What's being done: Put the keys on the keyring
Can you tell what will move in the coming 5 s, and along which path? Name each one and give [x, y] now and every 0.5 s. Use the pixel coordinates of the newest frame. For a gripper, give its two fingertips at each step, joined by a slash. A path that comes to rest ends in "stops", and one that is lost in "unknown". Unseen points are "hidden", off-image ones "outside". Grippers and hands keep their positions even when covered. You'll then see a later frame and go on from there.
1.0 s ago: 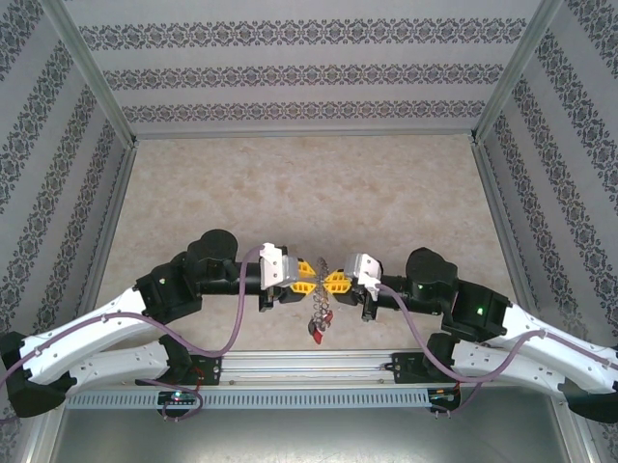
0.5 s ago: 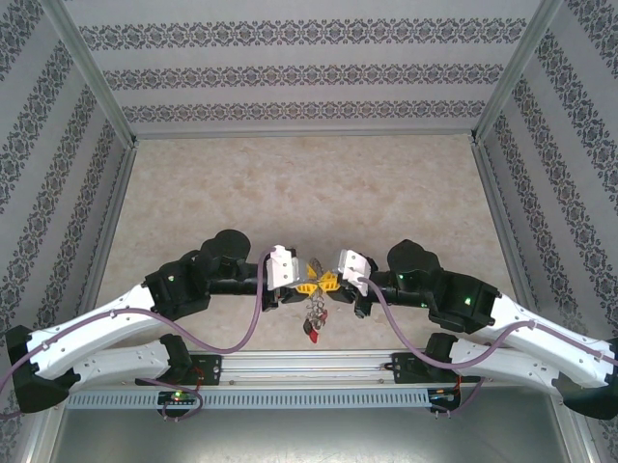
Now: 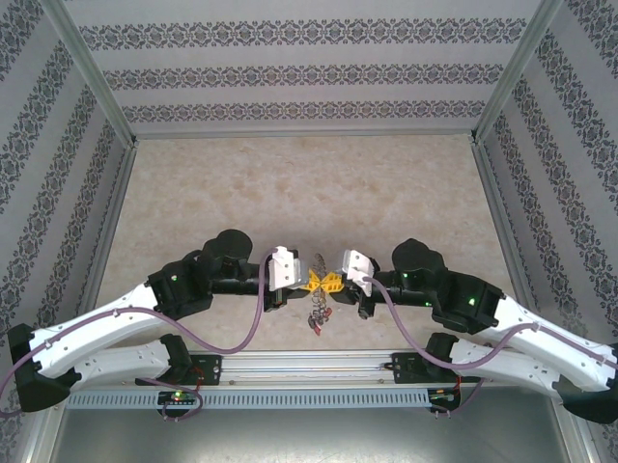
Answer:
large metal keyring disc: [320, 287] [315, 295] [315, 295] [312, 294] [315, 301] [318, 295] [319, 284] [311, 275] [295, 262] [278, 248] [273, 241]
red-tagged key: [327, 313] [321, 322] [321, 323] [319, 324] [332, 328] [332, 321] [332, 308] [318, 299] [295, 280] [273, 261] [260, 255]
red-tagged key: [317, 329] [310, 341] [310, 341] [309, 337] [331, 332] [330, 330] [326, 325] [309, 312] [291, 289] [273, 266] [268, 261]
black-tagged key: [312, 321] [304, 332] [304, 333] [303, 331] [321, 329] [322, 325] [318, 320] [311, 315] hidden hidden hidden
robot's left gripper: [319, 283]/[319, 283] [313, 289]/[313, 289] [313, 290]/[313, 290] [313, 290]/[313, 290] [311, 288]/[311, 288] [314, 282]/[314, 282] [319, 279]/[319, 279] [308, 268]/[313, 284] [279, 248]/[292, 266] [256, 240]/[277, 257] [252, 239]/[276, 257]
robot's right gripper: [322, 287]/[322, 285] [326, 298]/[329, 284] [317, 305]/[320, 287] [311, 304]/[313, 289] [316, 294]/[317, 291] [325, 281]/[326, 280] [327, 276]/[327, 275] [325, 268]/[325, 267] [317, 248]/[318, 247] [285, 220]/[286, 220] [282, 230]/[282, 229]

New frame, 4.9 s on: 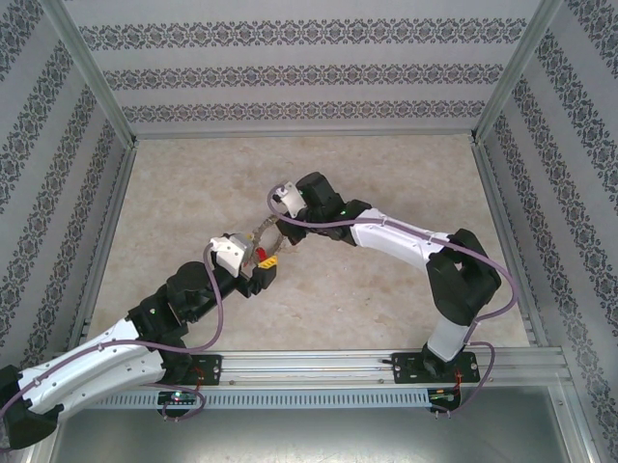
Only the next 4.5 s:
large metal keyring disc: [268, 239] [290, 248] [296, 254] stops
red-tagged key: [261, 253] [255, 264] [268, 282] stops
red-tagged key: [263, 257] [292, 279] [298, 289] stops
robot's left gripper: [252, 239]/[275, 256] [252, 238]/[277, 256] [252, 233]/[278, 253] [252, 231]/[284, 254] [214, 221]/[251, 225] [180, 216]/[215, 214] [179, 206]/[214, 207] [178, 215]/[212, 215] stops
robot's right gripper: [279, 224]/[280, 224] [308, 268]/[309, 268] [315, 276]/[320, 273] [327, 264]/[342, 254] [399, 231]/[437, 230] [416, 235]/[450, 241] [413, 207]/[447, 211] [410, 215]/[442, 219] [400, 209]/[433, 210] [400, 209]/[433, 210]

